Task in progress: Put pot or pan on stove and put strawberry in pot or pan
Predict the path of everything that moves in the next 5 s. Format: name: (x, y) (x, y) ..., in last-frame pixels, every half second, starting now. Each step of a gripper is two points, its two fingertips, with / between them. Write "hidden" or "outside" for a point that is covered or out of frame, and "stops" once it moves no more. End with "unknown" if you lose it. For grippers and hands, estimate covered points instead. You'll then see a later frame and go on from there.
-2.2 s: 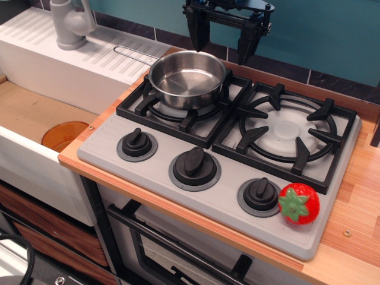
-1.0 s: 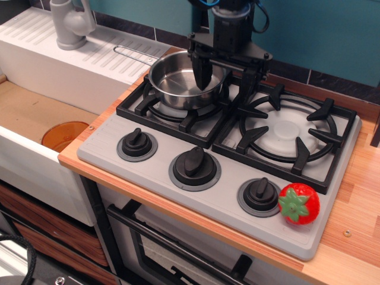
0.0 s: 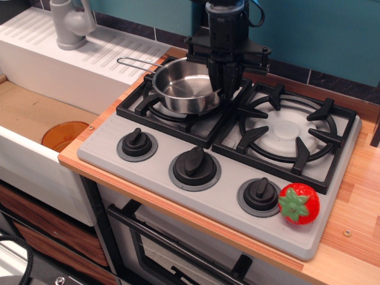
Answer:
steel pot with wire handle: (189, 85) (198, 71) (211, 50) (220, 59) (229, 67) (240, 75) (251, 81) (264, 89) (285, 97) (299, 103) (286, 105)
black robot gripper: (217, 96)/(228, 99) (228, 75)/(237, 79) (241, 48)/(251, 53) (251, 57)/(261, 62) (261, 65)/(271, 71) (274, 74)/(284, 80) (286, 80)/(296, 86) (300, 88)/(311, 94) (324, 98)/(335, 103) (340, 107)/(351, 111) (325, 111)/(337, 114)

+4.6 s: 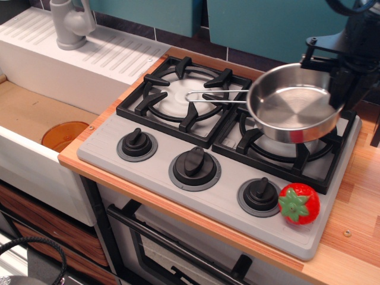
steel pot with wire handle: (294, 103) (284, 106) (284, 115) (286, 124) stops
black robot gripper: (335, 107)/(346, 112) (323, 112)/(334, 115) (307, 115)/(339, 122) (295, 114)/(350, 124) (296, 103)/(356, 116) (285, 110)/(347, 124) (272, 122)/(335, 136) (260, 143)/(323, 156) (260, 163)/(322, 175) (261, 181)/(323, 191) (263, 197)/(324, 206)

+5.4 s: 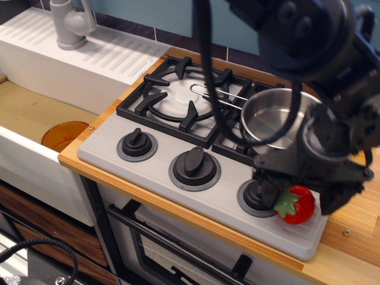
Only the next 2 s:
red toy strawberry: (294, 204) (304, 201) (298, 165) (289, 129) (278, 118)
black robot gripper: (267, 207)/(325, 214) (276, 210)/(326, 218) (270, 175)/(322, 183) (262, 140)/(313, 148) (254, 115)/(307, 123)

